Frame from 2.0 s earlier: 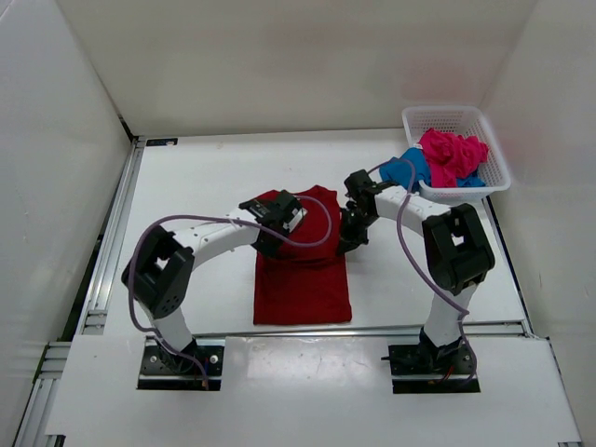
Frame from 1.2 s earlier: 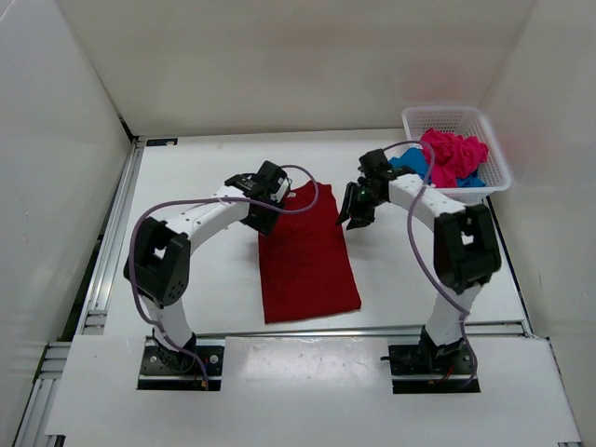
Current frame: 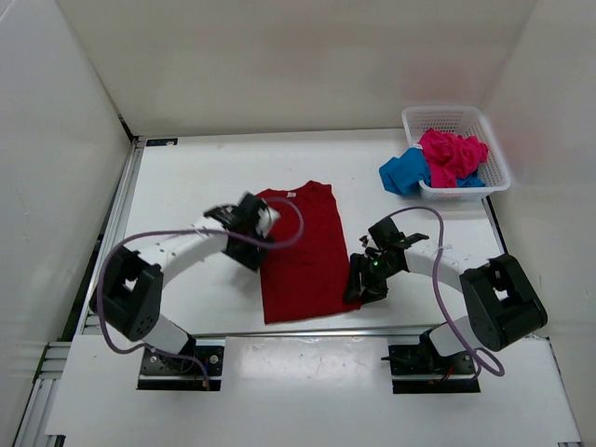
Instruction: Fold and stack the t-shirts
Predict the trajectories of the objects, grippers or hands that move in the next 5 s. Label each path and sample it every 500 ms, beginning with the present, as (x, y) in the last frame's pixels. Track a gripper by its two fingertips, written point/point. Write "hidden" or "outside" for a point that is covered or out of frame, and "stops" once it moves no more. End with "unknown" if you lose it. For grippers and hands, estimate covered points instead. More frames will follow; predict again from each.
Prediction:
robot's left gripper: (235, 257)/(255, 268) (238, 195)/(257, 199) (240, 197)/(260, 201) (248, 184)/(263, 187) (256, 193)/(266, 195) (261, 194)/(264, 195) (261, 190)/(261, 190) (259, 186)/(259, 186) (238, 164)/(262, 171) (245, 244)/(269, 258) (246, 293)/(266, 311)
robot's right gripper: (343, 298)/(358, 302) (340, 299)/(355, 303) (344, 240)/(358, 242) (327, 207)/(335, 208) (324, 204)/(330, 204) (323, 206)/(327, 206) (330, 207)/(330, 207) (340, 202)/(340, 202) (329, 197)/(345, 201) (338, 270)/(355, 274) (336, 295)/(337, 295)

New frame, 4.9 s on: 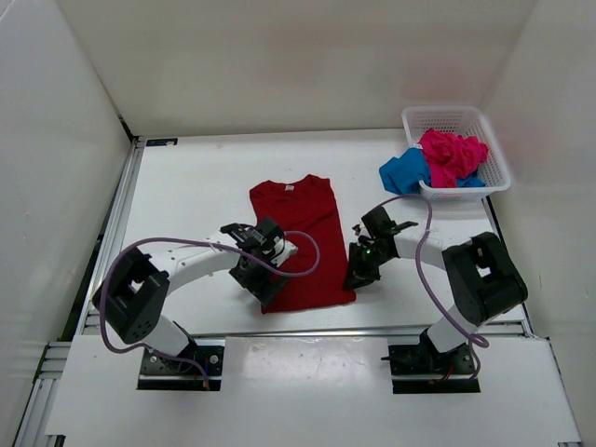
dark red t-shirt: (303, 245) (298, 248) (296, 249) (295, 249) (295, 232) (297, 218) (300, 205) (303, 200) stops
robot's left gripper: (247, 288)/(268, 306) (239, 294)/(257, 306) (245, 303)/(254, 310) (249, 309)/(249, 309) (247, 273)/(247, 273) (250, 198)/(251, 198) (262, 185)/(262, 185) (261, 156)/(281, 161) (264, 161)/(278, 164) (267, 168)/(285, 174) (247, 154)/(272, 159)
robot's right gripper: (343, 288)/(345, 288) (326, 297)/(333, 298) (324, 301)/(340, 302) (330, 313)/(330, 313) (329, 272)/(329, 272) (332, 194)/(332, 194) (338, 188)/(338, 188) (349, 182)/(352, 184) (349, 168)/(349, 168) (342, 177)/(342, 177) (345, 173)/(358, 181)

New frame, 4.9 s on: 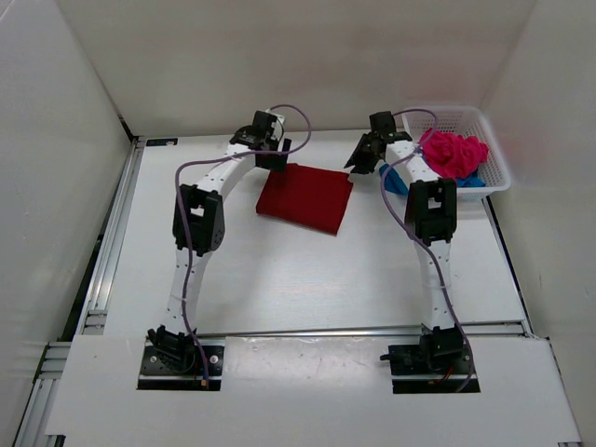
dark red t-shirt: (304, 197) (304, 197) (304, 197) (294, 196) (247, 186) (195, 170) (171, 160) (164, 157) stops
robot's left gripper: (253, 162)/(278, 168) (244, 173)/(267, 175) (265, 194)/(281, 196) (274, 199)/(274, 199) (219, 190)/(219, 190) (151, 171)/(151, 171) (141, 162)/(141, 162) (114, 160)/(136, 153) (110, 139)/(139, 131) (114, 120)/(150, 114) (135, 171)/(168, 166)
robot's right gripper: (345, 167)/(351, 171) (339, 192)/(354, 201) (337, 205)/(341, 208) (337, 205)/(343, 209) (352, 197)/(359, 200) (360, 207)/(368, 210) (366, 214)/(374, 217) (366, 216)/(374, 219) (370, 176)/(391, 182) (451, 136)/(466, 152) (455, 150)/(455, 150)

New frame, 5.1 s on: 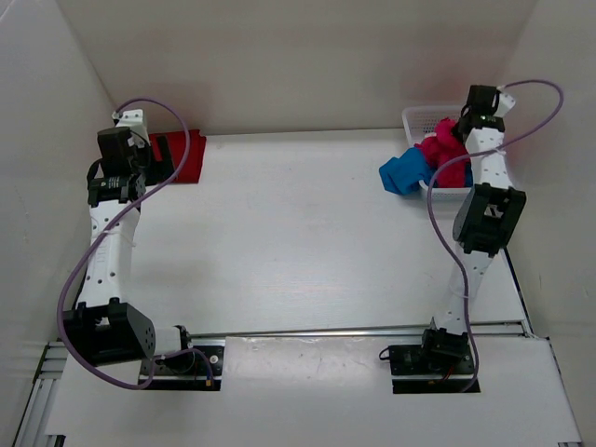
bright pink t-shirt: (451, 152) (438, 119) (383, 185) (328, 250) (318, 264) (301, 247) (294, 240) (291, 237) (296, 217) (307, 183) (301, 198)
robot's left gripper: (137, 171)/(170, 167) (139, 188)/(173, 183) (149, 196)/(182, 193) (198, 221)/(228, 226) (242, 274)/(264, 291) (250, 259)/(250, 259) (213, 201)/(240, 209) (225, 264)/(248, 275) (242, 267)/(242, 267) (212, 121)/(212, 121) (195, 230)/(195, 230)
robot's right gripper: (462, 137)/(462, 138) (462, 21)/(465, 21) (353, 181)/(373, 196) (345, 234)/(369, 238) (363, 255)/(375, 260) (367, 263)/(367, 263) (366, 261)/(366, 261) (365, 262)/(365, 262) (367, 264)/(367, 264) (415, 124)/(415, 124) (394, 264)/(394, 264)

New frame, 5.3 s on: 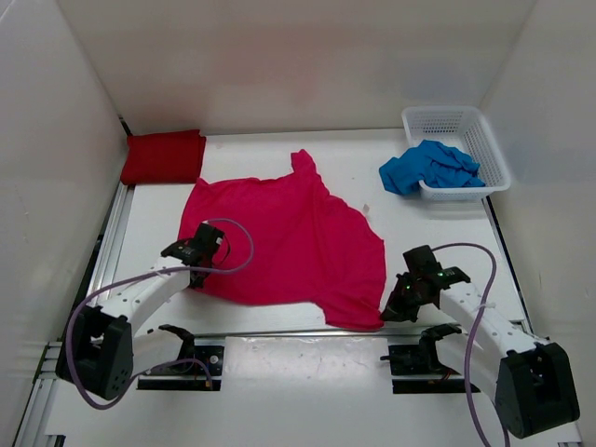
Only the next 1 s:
robot's right gripper: (381, 317)/(381, 317) (365, 303)/(381, 311) (366, 320)/(370, 321)

